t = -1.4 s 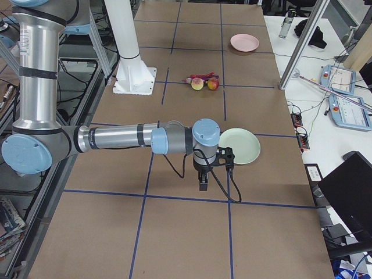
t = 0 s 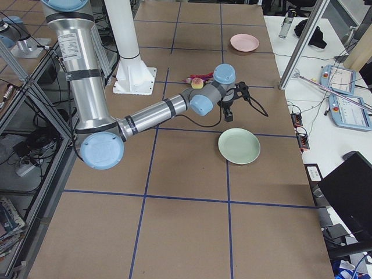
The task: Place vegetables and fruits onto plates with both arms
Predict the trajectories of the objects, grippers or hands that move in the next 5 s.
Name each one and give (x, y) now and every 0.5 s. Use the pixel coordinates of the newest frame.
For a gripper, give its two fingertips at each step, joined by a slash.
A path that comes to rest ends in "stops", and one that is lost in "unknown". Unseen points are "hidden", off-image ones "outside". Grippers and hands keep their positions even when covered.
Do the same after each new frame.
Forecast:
red-yellow pomegranate: hidden hidden hidden (214, 83) (215, 83) (216, 83) (223, 104) (231, 128) (235, 143) stops
robot's right gripper: (222, 106)/(228, 121) (216, 78)/(218, 91) (217, 70)/(218, 80) (217, 73)/(218, 81) (213, 80)/(214, 88) (215, 80)/(216, 87) (230, 92)/(233, 100) (235, 128)/(241, 137) (233, 136)/(240, 148) (235, 114)/(241, 127) (220, 86)/(222, 97)

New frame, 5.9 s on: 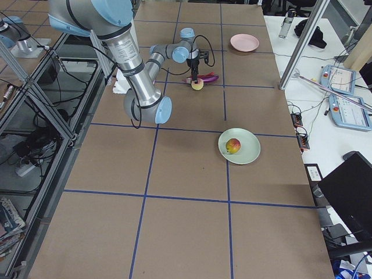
yellow-pink peach: (197, 84) (197, 84) (197, 84) (204, 83) (220, 92) (239, 119) hidden hidden hidden hidden (249, 137)
robot's left gripper: outside outside outside outside outside outside outside outside outside (221, 7)/(218, 11) (217, 34)/(215, 39)
robot's right gripper: (197, 75)/(196, 84) (197, 79)/(196, 87) (198, 79)/(197, 88) (201, 79)/(200, 85) (222, 86)/(224, 93) (241, 116)/(246, 124) (245, 132)/(251, 141) (253, 130)/(260, 144) (253, 151)/(261, 168) (225, 171)/(228, 191) (222, 169)/(224, 189)

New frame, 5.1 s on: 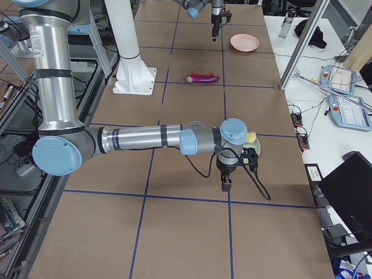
purple eggplant: (202, 79) (202, 79) (202, 79) (207, 74) (218, 64) (229, 55) (239, 45) (246, 39) stops
robot's left gripper: (215, 39)/(213, 44) (204, 58)/(204, 65) (201, 73)/(202, 82) (201, 78)/(201, 84) (208, 73)/(209, 76) (230, 51)/(231, 54) (244, 37)/(244, 40) (245, 37)/(246, 42) (240, 34)/(241, 41) (218, 53)/(220, 60) (204, 66)/(206, 73)

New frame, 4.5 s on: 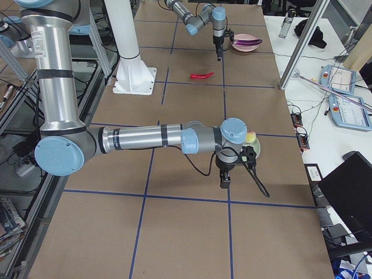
red chili pepper: (202, 76) (202, 76) (202, 76) (204, 74) (214, 62) (225, 53) (236, 43) (245, 37) stops
robot's left gripper: (218, 54)/(219, 61) (204, 66)/(205, 73) (196, 72)/(196, 79) (193, 75)/(193, 80) (203, 66)/(203, 69) (228, 44)/(229, 47) (237, 34)/(238, 37) (238, 30)/(238, 37) (241, 15)/(239, 20) outside/(231, 3) outside

